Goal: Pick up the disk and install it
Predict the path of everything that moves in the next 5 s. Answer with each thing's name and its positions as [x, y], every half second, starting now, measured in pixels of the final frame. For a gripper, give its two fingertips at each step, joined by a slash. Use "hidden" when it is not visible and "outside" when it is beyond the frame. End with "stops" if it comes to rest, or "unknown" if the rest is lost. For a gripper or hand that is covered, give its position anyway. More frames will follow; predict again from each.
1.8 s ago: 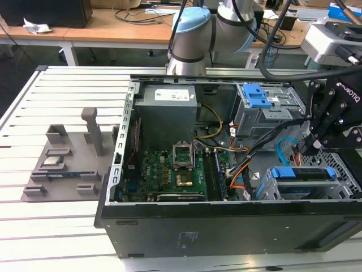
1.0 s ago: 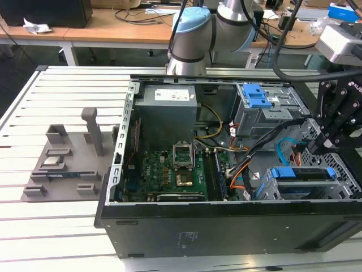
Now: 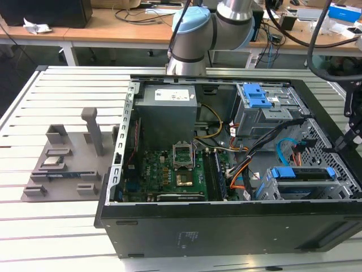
gripper: [344, 146]/[344, 146] [351, 142]/[351, 142] [350, 139]/[351, 140] [337, 139]/[337, 139] [320, 137]/[320, 138] [313, 138]/[313, 138] [311, 136]/[314, 140] [307, 136]/[314, 146] [306, 138]/[313, 149] [307, 140]/[312, 148] [309, 142]/[310, 145]

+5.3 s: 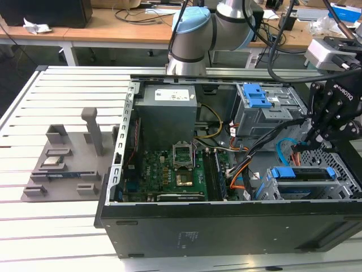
multicolored SATA power cable: [299, 152] [302, 155] [304, 157] [305, 158] stops
gripper: [309, 144]/[311, 147] [315, 152]/[316, 155] [317, 158]/[319, 161] [315, 161]/[317, 164] stops

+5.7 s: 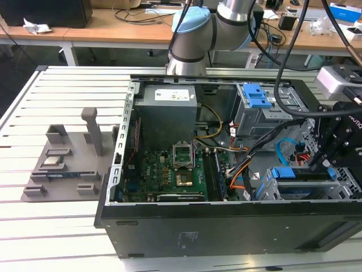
gripper: [315, 166]/[316, 169] [314, 164]/[317, 170] [321, 151]/[325, 157] [329, 145]/[329, 145] [330, 143]/[330, 143] [330, 143]/[330, 143] [327, 139]/[333, 147] [319, 137]/[325, 146] [300, 140]/[306, 148] [298, 142]/[304, 150] [300, 145]/[302, 147]

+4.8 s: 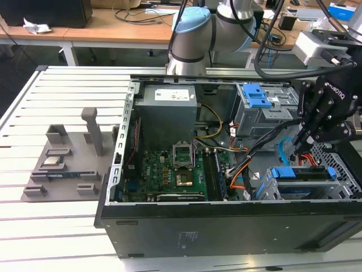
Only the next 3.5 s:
blue SATA data cable: [288, 148] [289, 149] [290, 151] [291, 153] stops
gripper: [300, 144]/[302, 148] [301, 146]/[302, 149] [303, 154]/[304, 157] [305, 157]/[307, 160] [307, 160]/[308, 163] [307, 162]/[309, 165] stops

